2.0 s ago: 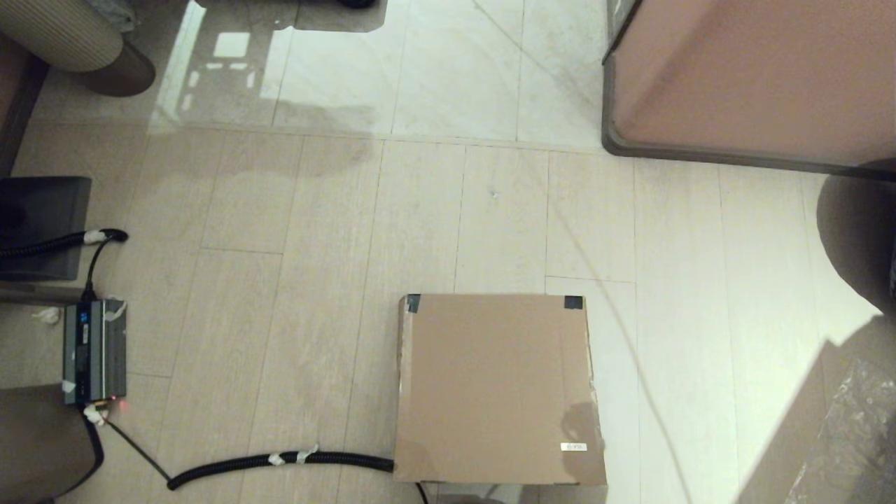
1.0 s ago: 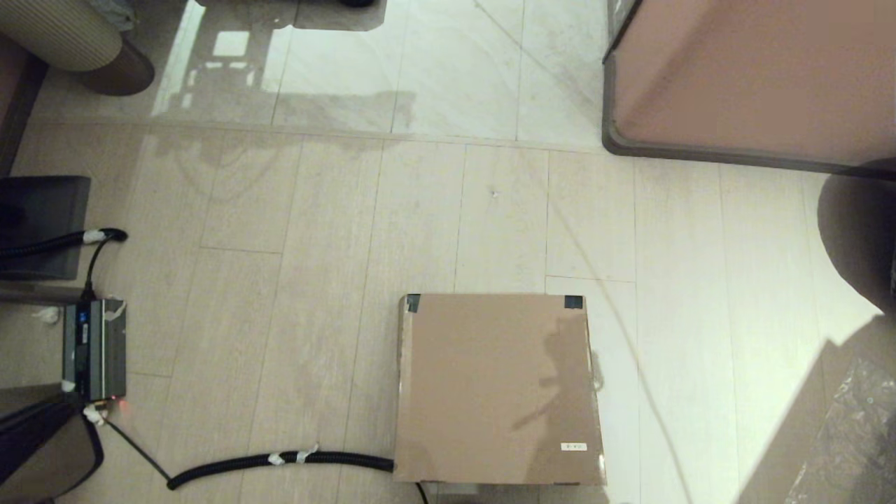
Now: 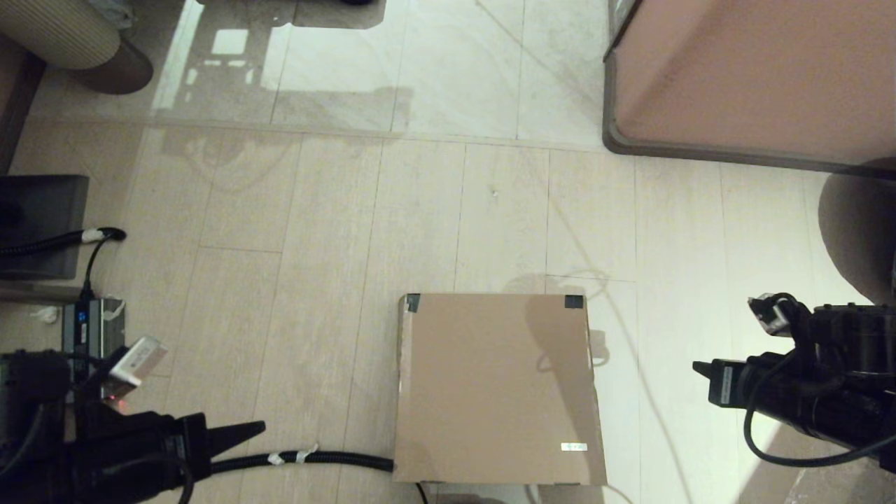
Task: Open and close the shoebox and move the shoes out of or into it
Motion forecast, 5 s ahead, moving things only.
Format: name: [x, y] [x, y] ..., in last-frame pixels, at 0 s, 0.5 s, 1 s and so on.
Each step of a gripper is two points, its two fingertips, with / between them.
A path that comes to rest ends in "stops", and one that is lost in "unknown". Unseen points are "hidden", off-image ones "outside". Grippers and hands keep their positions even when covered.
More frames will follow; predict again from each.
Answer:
robot's left gripper: [251, 431]/[253, 430] [285, 439]/[286, 439] [330, 416]/[332, 416] [371, 410]/[372, 410] [376, 398]/[377, 398] [392, 403]/[393, 403] [395, 409]/[396, 408] [398, 401]/[400, 401] [392, 390]/[394, 389] [389, 376]/[391, 376] [370, 359]/[372, 358]
robot's right gripper: [695, 362]/[697, 362] [662, 372]/[664, 373] [623, 375]/[624, 375] [603, 385]/[604, 386] [595, 394]/[596, 394] [599, 411]/[600, 411] [599, 440]/[600, 440] [598, 434]/[600, 435] [604, 425]/[605, 426] [599, 418]/[600, 419] [600, 418]/[601, 419]

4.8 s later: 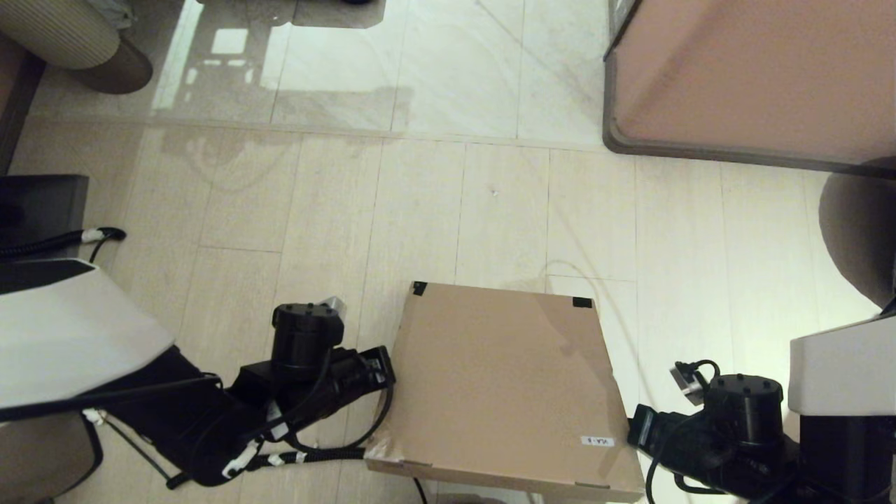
brown cardboard shoebox: [504, 392] [503, 392] [497, 388] [496, 372] [493, 334] [486, 298] [480, 303] stops
robot's left gripper: [382, 367]/[384, 367] [351, 347]/[353, 346] [334, 344]/[336, 343] [326, 344]/[327, 343] [319, 339]/[321, 338] [306, 354]/[307, 353] [272, 388]/[274, 387] [251, 394]/[253, 393] [247, 385]/[249, 384] [246, 359]/[248, 359] [249, 352]/[251, 351]
robot's right gripper: [600, 418]/[601, 419] [600, 416]/[601, 417] [593, 408]/[593, 409] [592, 369]/[592, 370] [595, 292]/[595, 294] [600, 225]/[599, 227] [516, 324]/[517, 325] [536, 388]/[537, 388] [504, 393]/[524, 387] [483, 411]/[524, 394] [479, 400]/[525, 382]

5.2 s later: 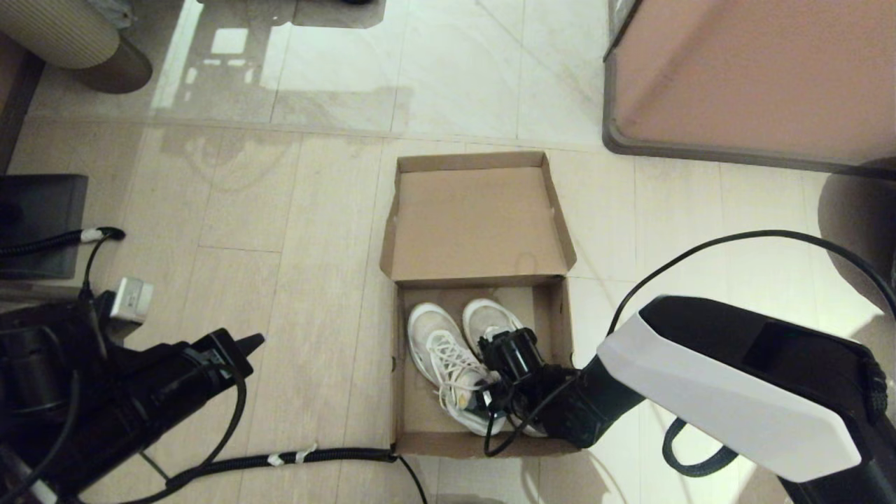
white sneaker: [454, 368] [456, 368] [463, 370] [464, 366] [478, 374] [537, 331] [573, 296] [609, 261] [636, 235] stops
white sneaker: [510, 367] [511, 367] [515, 368] [526, 368] [555, 378] [618, 348] [645, 313] [672, 278] [692, 252] stops
robot's left gripper: [253, 345]/[255, 344] [256, 343]/[258, 342] [259, 332]/[261, 331] [258, 325]/[260, 324] [255, 333]/[257, 332] [252, 341]/[254, 340] [251, 345]/[253, 344] [254, 354]/[256, 353] stops
robot's right gripper: [478, 391]/[524, 374] [487, 387]/[524, 375] [503, 385]/[511, 382] [504, 379]/[513, 375] [526, 395]/[535, 390] [590, 354]/[601, 352] [674, 303]/[685, 302] [675, 266]/[685, 267] [675, 253]/[684, 254] [659, 252]/[686, 256] [666, 252]/[710, 257]

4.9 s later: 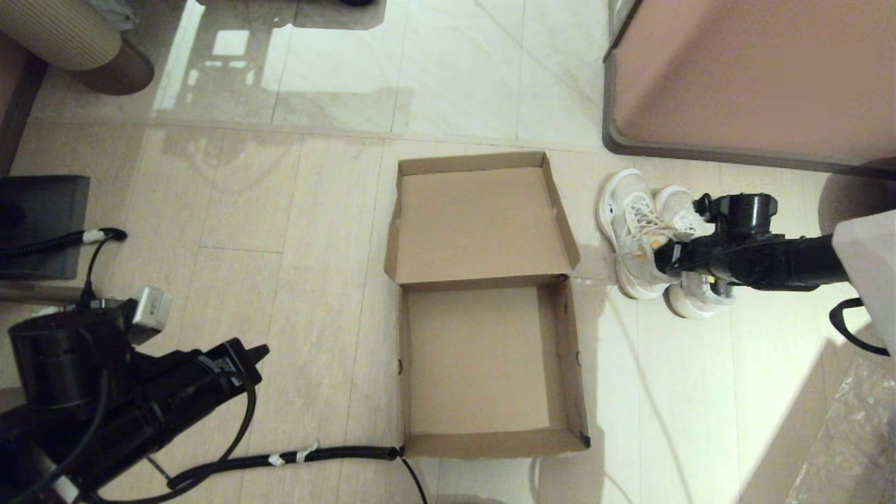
robot's left gripper: [258, 356]/[260, 355] [254, 358]/[256, 357] [241, 393]/[243, 392] [280, 370]/[282, 370] [302, 368]/[304, 368] [322, 349]/[323, 348] [370, 307]/[371, 306] [391, 308]/[392, 308] [401, 307]/[403, 306] [409, 298]/[411, 298] [395, 305]/[396, 305]
robot's right gripper: [662, 250]/[703, 255] [677, 260]/[731, 266] [679, 289]/[720, 293] [676, 323]/[678, 323] [662, 332]/[664, 332] [641, 356]/[643, 356] [606, 353]/[608, 353] [598, 362]/[600, 362] [599, 383]/[601, 382] [596, 405]/[598, 404] [600, 401]/[602, 400]

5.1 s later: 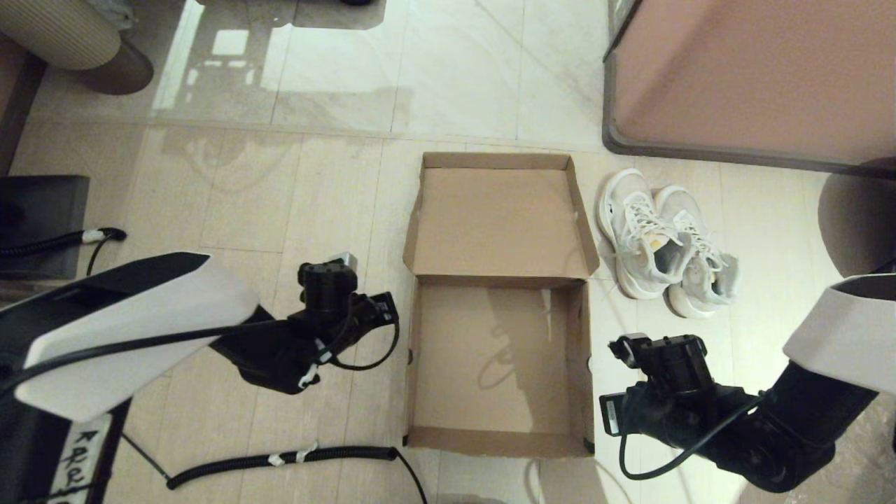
white sneaker: [637, 235] [637, 235] [637, 235] [637, 235] [637, 235] [637, 235] [637, 235] [637, 235] [641, 237] [657, 242] [673, 248]
white sneaker: [694, 252] [694, 252] [694, 252] [694, 252] [694, 252] [694, 252] [694, 252] [694, 252] [700, 254] [722, 260] [744, 267]
robot's left gripper: [385, 305]/[386, 305] [306, 309]/[307, 309] [223, 324]/[225, 323] [209, 333]/[211, 332] [215, 339]/[217, 338] [218, 335]/[220, 334] [218, 335]/[220, 334] [218, 337]/[220, 336] [217, 336]/[219, 336] [212, 330]/[214, 329] [212, 322]/[214, 321]
robot's right gripper: [606, 399]/[608, 398] [675, 357]/[677, 357] [729, 275]/[731, 275] [702, 254]/[733, 258] [702, 242]/[751, 250] [679, 244]/[731, 251] [671, 242]/[723, 248] [665, 260]/[717, 266] [665, 272]/[706, 276] [681, 274]/[692, 276] [705, 284]/[717, 286]

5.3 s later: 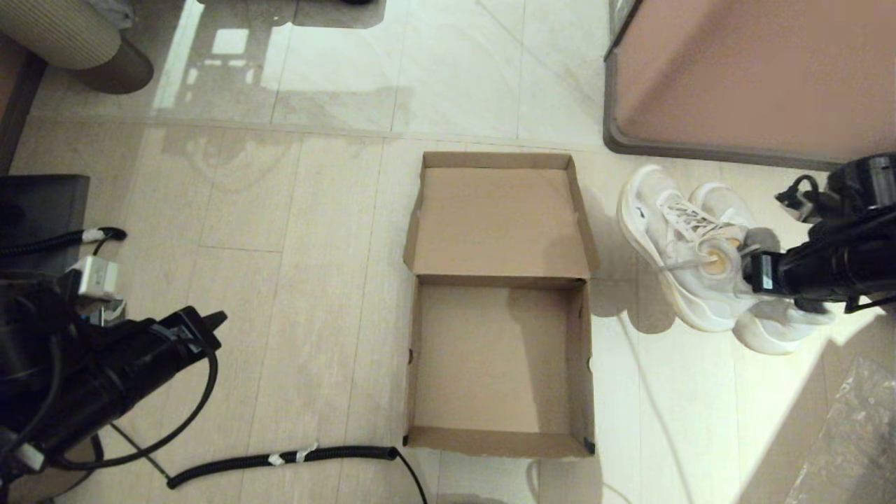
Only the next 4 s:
white sneaker: [682, 251] [661, 276] [632, 303] [552, 340] [512, 357] [487, 367] [480, 366] stops
white sneaker: [756, 270] [737, 290] [710, 310] [628, 335] [581, 352] [550, 364] [541, 365] [538, 361] [531, 360]
robot's left gripper: [215, 324]/[217, 324] [222, 338]/[224, 337] [218, 347]/[220, 346] [217, 351]/[219, 350] [217, 347]/[219, 346] [216, 348]/[218, 347] [217, 350]/[219, 349] stops
robot's right gripper: [737, 281]/[752, 283] [772, 311]/[788, 312] [707, 332]/[723, 330] [624, 372]/[638, 366] [575, 387]/[588, 381] [544, 397]/[556, 391] [527, 389]/[539, 385] [529, 386]/[541, 383] [513, 375]/[539, 369]

